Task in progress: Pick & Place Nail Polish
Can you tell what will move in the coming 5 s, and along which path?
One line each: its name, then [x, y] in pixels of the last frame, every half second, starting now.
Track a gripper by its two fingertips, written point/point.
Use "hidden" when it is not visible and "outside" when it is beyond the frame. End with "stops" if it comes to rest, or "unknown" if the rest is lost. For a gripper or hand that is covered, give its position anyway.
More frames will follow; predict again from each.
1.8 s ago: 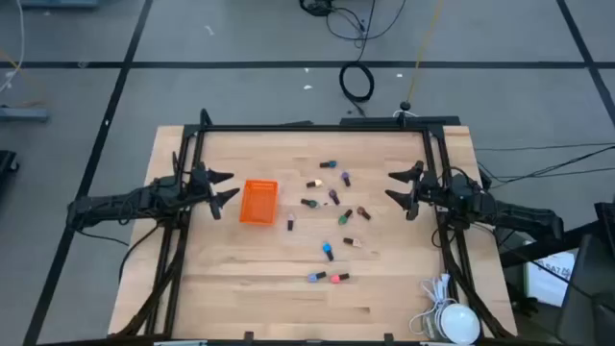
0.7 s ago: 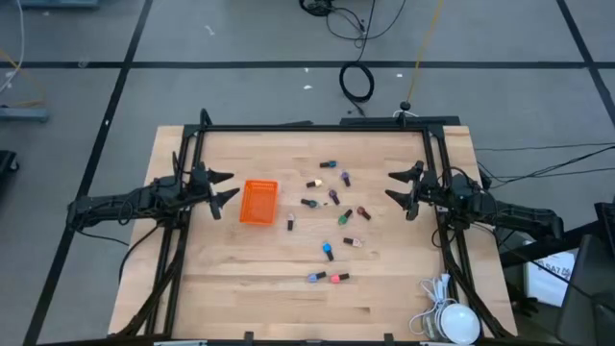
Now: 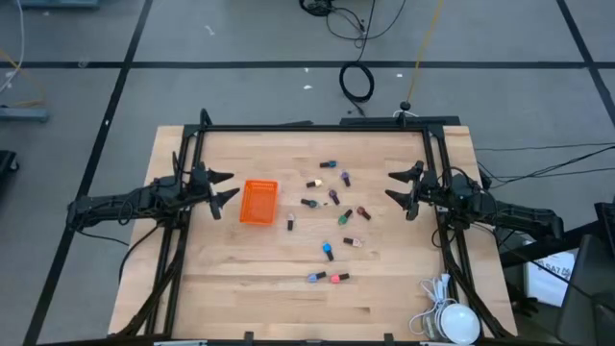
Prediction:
robot's right gripper: [384, 193]/[387, 178] [384, 193]/[387, 178] [384, 193]/[387, 178] [384, 193]/[387, 178] [385, 192]/[387, 178] [393, 182]/[391, 172] [395, 177]/[395, 166] [374, 190]/[379, 178] [361, 220]/[366, 206] [362, 220]/[367, 206] [364, 216]/[366, 211]

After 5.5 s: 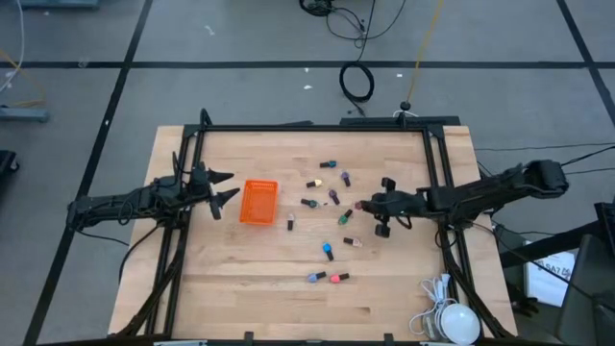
dark red nail polish bottle: [362, 207] [353, 197] [343, 188] [333, 179] [320, 184] [319, 185] [318, 185] [311, 172] [287, 202] [262, 233] [232, 212]
robot's left gripper: [236, 175]/[241, 189] [236, 175]/[241, 189] [234, 169]/[238, 182] [253, 177]/[254, 183] [299, 182]/[305, 191] [322, 182]/[330, 193] [324, 184]/[327, 187] [311, 170]/[312, 173] [276, 180]/[278, 183] [265, 236]/[263, 239] [237, 214]/[234, 218]
robot's right gripper: [362, 207]/[362, 204] [353, 192]/[353, 189] [349, 182]/[350, 179] [335, 179]/[335, 176] [320, 183]/[320, 180] [320, 185]/[320, 182] [320, 185]/[321, 182] [322, 185]/[326, 172] [339, 171]/[346, 157] [349, 165]/[356, 152] [349, 164]/[356, 152]

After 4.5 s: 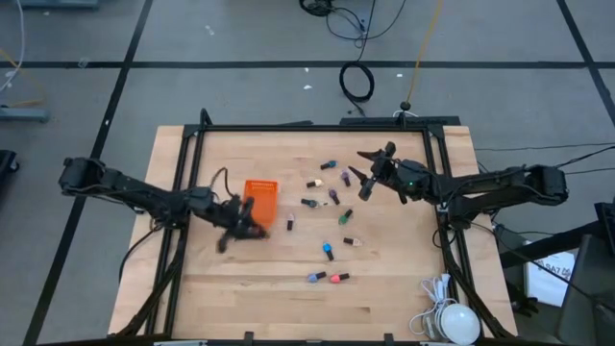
dark red nail polish bottle: [262, 233] [232, 212] [216, 234] [252, 215] [257, 206] [259, 199] [261, 194] [261, 197] [262, 202] [260, 208] [258, 210]
robot's left gripper: [265, 236]/[263, 239] [237, 214]/[234, 218] [224, 240]/[220, 244] [261, 216]/[260, 219] [266, 204]/[268, 205] [261, 193]/[263, 196] [266, 191]/[267, 194] [266, 187]/[268, 190] [257, 194]/[260, 197] [257, 191]/[260, 194] [268, 183]/[270, 188]
robot's right gripper: [349, 165]/[356, 152] [349, 164]/[356, 152] [349, 164]/[356, 152] [349, 164]/[356, 152] [349, 164]/[356, 152] [349, 164]/[356, 152] [349, 164]/[356, 152] [347, 166]/[354, 154] [347, 166]/[354, 154] [346, 164]/[353, 153] [350, 205]/[352, 193]

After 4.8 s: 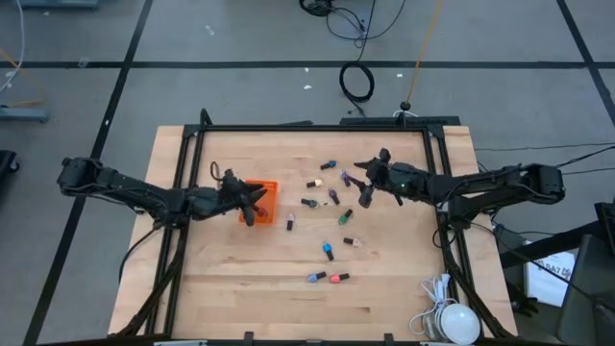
pale pink nail polish bottle: [353, 242] [353, 242] [353, 242] [353, 242] [352, 241] [347, 237] [341, 227] [338, 215] [337, 208] [335, 205] [333, 203]
robot's left gripper: [266, 186]/[268, 190] [264, 172]/[267, 177] [259, 157]/[262, 162] [260, 158]/[262, 162] [260, 158]/[262, 161] [262, 162]/[264, 165] [274, 194]/[274, 199] [294, 201]/[294, 207] [327, 201]/[331, 212] [331, 199]/[336, 209] [332, 198]/[337, 207]
robot's right gripper: [347, 178]/[352, 166] [355, 231]/[355, 217] [350, 248]/[351, 232] [353, 250]/[354, 236] [355, 245]/[356, 239] [348, 242]/[348, 236] [342, 224]/[343, 218] [339, 219]/[340, 213] [340, 210]/[341, 204] stops

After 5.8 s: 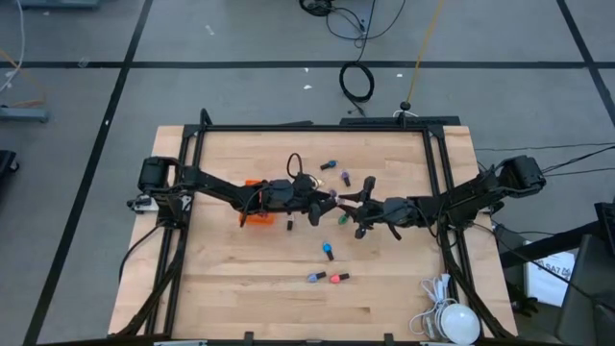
pale pink nail polish bottle: [333, 201] [335, 201] [327, 202] [306, 204] [286, 205] [270, 200] [267, 200] [268, 201] [268, 202] hidden hidden
robot's left gripper: [331, 195]/[337, 203] [342, 197]/[348, 205] [345, 198]/[349, 204] [339, 197]/[340, 200] [300, 207]/[300, 211] [279, 199]/[279, 203] [279, 199]/[279, 202] [279, 200]/[279, 203] [277, 201]/[277, 204] [269, 199]/[270, 202] [262, 253]/[259, 256]
robot's right gripper: [337, 203]/[338, 197] [337, 204]/[338, 198] [338, 202]/[339, 197] [339, 208]/[342, 197] [354, 203]/[356, 192] [372, 189]/[375, 181] stops

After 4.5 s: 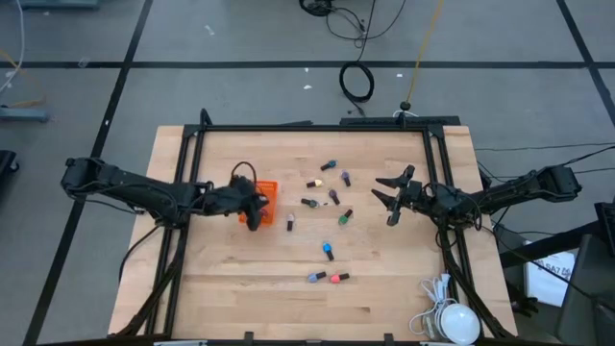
robot's left gripper: [269, 199]/[270, 202] [262, 253]/[259, 256] [267, 204]/[268, 208] [262, 193]/[266, 197] [261, 187]/[268, 196] [264, 185]/[271, 194] stops
robot's right gripper: [372, 189]/[375, 180] [372, 189]/[375, 180] [372, 189]/[375, 180] [372, 189]/[375, 180] [372, 190]/[375, 181] [361, 208]/[363, 197] [341, 216]/[342, 204] [342, 225]/[342, 214] [347, 228]/[346, 218] stops

